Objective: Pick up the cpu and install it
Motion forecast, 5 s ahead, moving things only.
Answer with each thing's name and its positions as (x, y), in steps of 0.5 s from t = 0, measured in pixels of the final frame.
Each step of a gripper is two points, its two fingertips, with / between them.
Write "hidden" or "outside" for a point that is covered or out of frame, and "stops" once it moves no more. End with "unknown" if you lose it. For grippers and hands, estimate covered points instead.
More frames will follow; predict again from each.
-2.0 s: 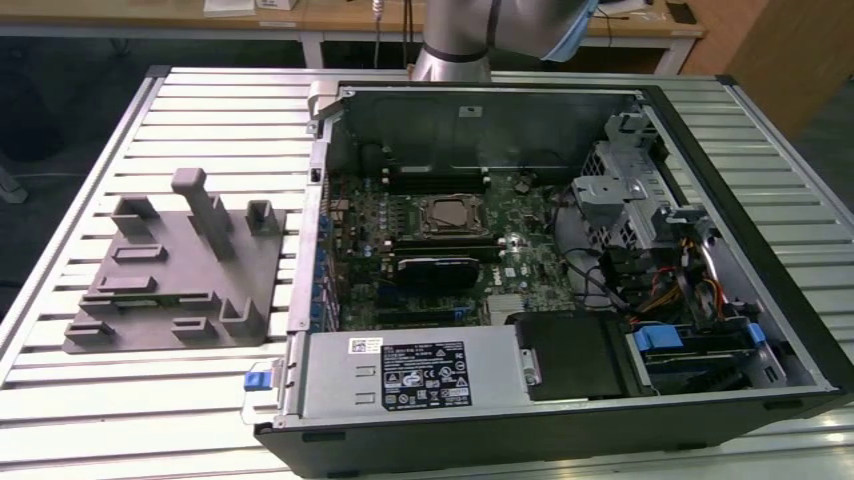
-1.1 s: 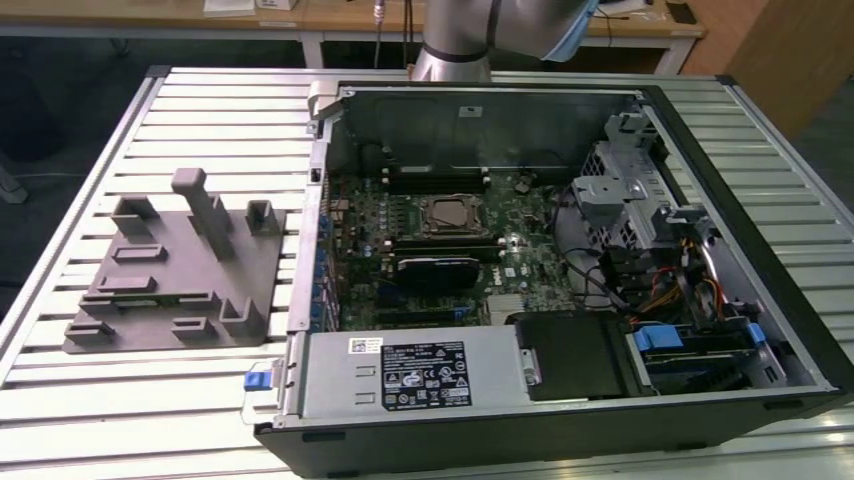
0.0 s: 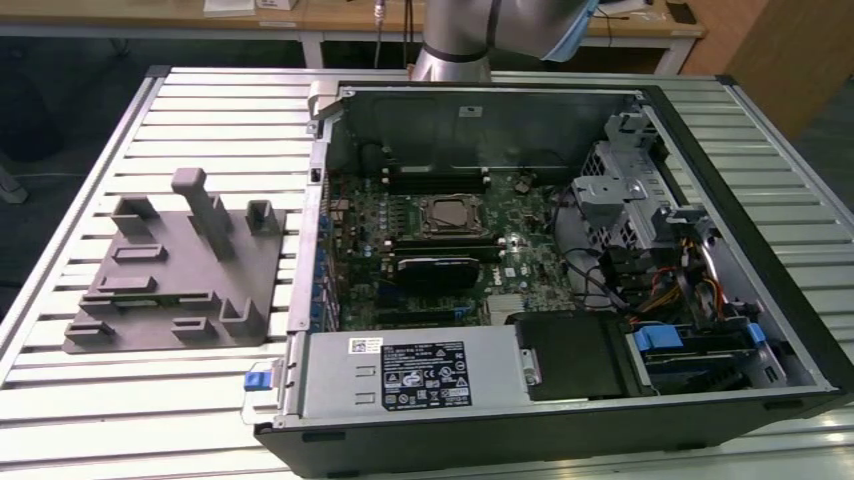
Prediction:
gripper: outside outside outside outside (447, 3)/(446, 3) (446, 15)/(445, 15) (445, 27)/(445, 27) (445, 39)/(444, 39) (444, 50)/(443, 50) (443, 60)/(442, 60) (442, 70)/(442, 70)

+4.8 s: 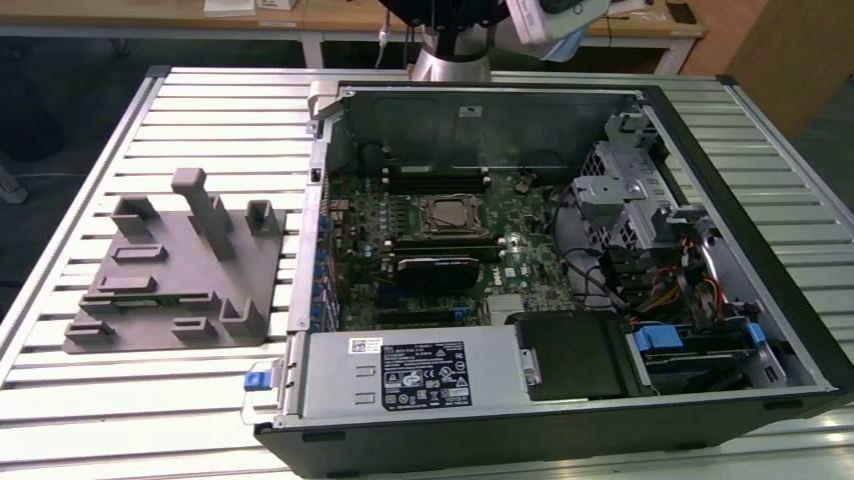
gripper: (443, 66)/(442, 66) (442, 76)/(441, 76) (441, 85)/(441, 85) (441, 94)/(440, 94) (440, 103)/(440, 103) (440, 112)/(440, 112) (440, 121)/(439, 121) (440, 129)/(439, 129) (440, 138)/(439, 138) (440, 146)/(439, 146) (439, 153)/(439, 153)

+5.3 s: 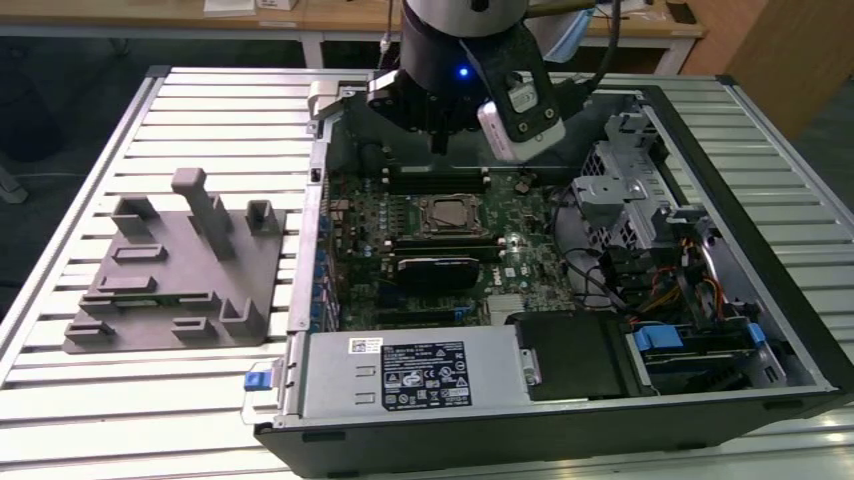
gripper: (439, 156)/(438, 156) (438, 161)/(437, 161) (437, 166)/(436, 166) (436, 172)/(436, 172) (436, 174)/(435, 174) (435, 171)/(434, 171) (434, 174)/(434, 174) (435, 180)/(434, 180) (437, 186)/(437, 186) (441, 190)/(440, 190) (443, 195)/(442, 195)

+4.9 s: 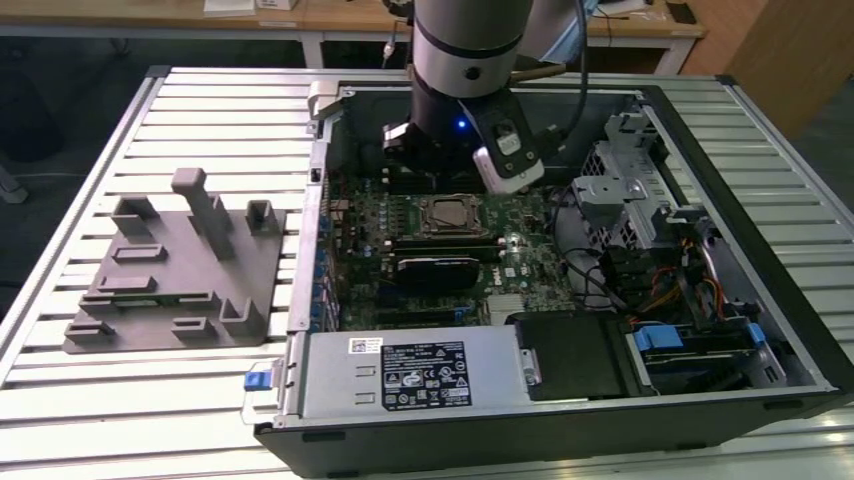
gripper: (442, 194)/(442, 194) (443, 198)/(443, 198) (444, 201)/(443, 201) (444, 206)/(444, 206) (445, 211)/(444, 211) (446, 216)/(446, 216) (447, 221)/(447, 221) stops

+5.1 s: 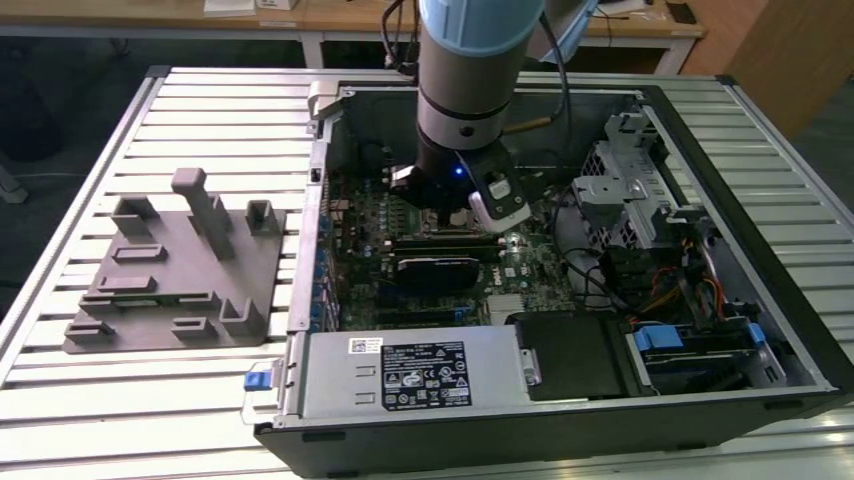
gripper: (444, 225)/(444, 225) (441, 227)/(440, 227) (439, 229)/(439, 229) (438, 231)/(437, 231) (436, 233)/(435, 233) (434, 236)/(433, 236) (431, 238)/(431, 238) (428, 240)/(428, 240) stops

